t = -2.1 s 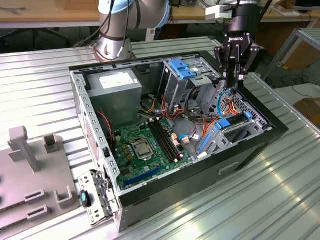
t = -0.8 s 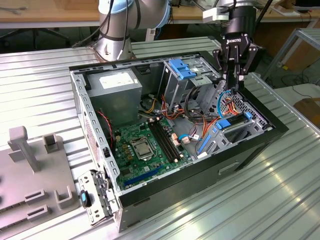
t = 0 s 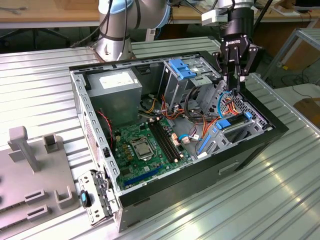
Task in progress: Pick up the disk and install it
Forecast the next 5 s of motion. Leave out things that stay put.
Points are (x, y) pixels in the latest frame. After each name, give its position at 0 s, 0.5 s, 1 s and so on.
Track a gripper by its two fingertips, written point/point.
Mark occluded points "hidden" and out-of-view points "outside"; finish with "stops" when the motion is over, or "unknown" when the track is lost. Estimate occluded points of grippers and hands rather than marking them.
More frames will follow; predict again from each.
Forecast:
gripper: (233, 90)/(242, 91) (237, 91)/(247, 90) (237, 91)/(247, 90) (237, 91)/(247, 91) (237, 92)/(246, 91) (236, 92)/(246, 92) (235, 91)/(244, 91) (236, 91)/(244, 91) (238, 92)/(242, 91) (238, 92)/(241, 92) (244, 100)/(246, 100)

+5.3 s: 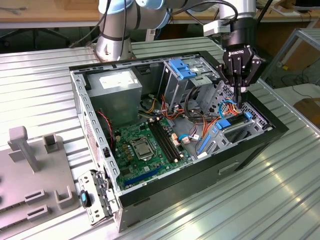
blue SATA cable: (223, 104) (218, 104) (218, 102) (218, 101) (218, 101) (218, 100) (218, 100) (218, 100) (219, 101) (220, 102) (222, 105)
gripper: (240, 101)/(242, 101) (232, 101)/(234, 101) (227, 100)/(229, 100) (229, 97)/(231, 97) (227, 94)/(229, 95) (223, 93)/(225, 94) (226, 93)/(228, 94) (228, 93)/(230, 94) (231, 97)/(233, 98) (235, 102)/(237, 103) (239, 108)/(241, 109)

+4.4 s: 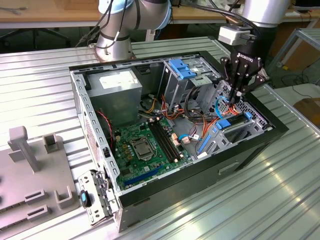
gripper: (234, 101)/(236, 102) (239, 107)/(241, 108) (238, 107)/(240, 109) (238, 107)/(240, 108) (239, 109)/(241, 110) (238, 109)/(240, 111) (238, 109)/(240, 111) (238, 110)/(240, 112) (237, 110)/(239, 111) (234, 107)/(236, 109) (235, 107)/(237, 109)

